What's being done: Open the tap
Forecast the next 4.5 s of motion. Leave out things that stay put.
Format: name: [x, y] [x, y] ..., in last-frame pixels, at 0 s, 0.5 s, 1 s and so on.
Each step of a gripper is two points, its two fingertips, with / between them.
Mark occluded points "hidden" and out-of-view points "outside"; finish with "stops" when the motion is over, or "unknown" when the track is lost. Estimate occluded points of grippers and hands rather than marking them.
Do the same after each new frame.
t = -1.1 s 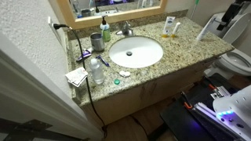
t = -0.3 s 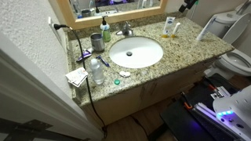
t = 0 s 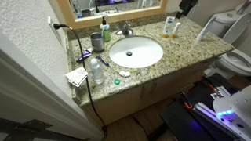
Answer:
black robot gripper: [177, 18]/[184, 16] [159, 16]/[168, 15] [150, 20]/[158, 19] [139, 24]/[148, 23] [133, 25]/[142, 25] [128, 25]/[137, 25] [124, 25]/[132, 26] [126, 23]/[129, 24] [126, 20]/[128, 20] outside

